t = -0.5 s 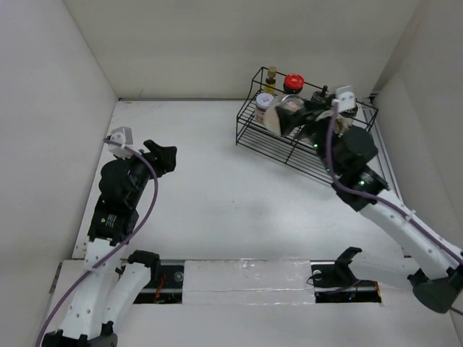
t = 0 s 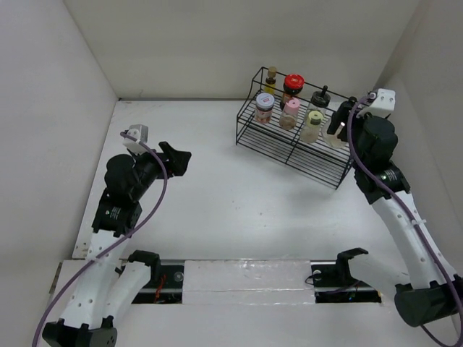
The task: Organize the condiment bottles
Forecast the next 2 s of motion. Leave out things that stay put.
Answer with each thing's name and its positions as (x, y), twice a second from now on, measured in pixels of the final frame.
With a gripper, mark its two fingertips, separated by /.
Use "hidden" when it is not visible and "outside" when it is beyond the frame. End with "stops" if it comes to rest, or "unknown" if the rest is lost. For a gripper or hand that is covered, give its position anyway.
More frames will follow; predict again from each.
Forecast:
robot's right gripper: (335, 112)/(359, 116) (334, 121)/(355, 126) (332, 122)/(352, 127) (333, 115)/(360, 123) (315, 116)/(342, 114)

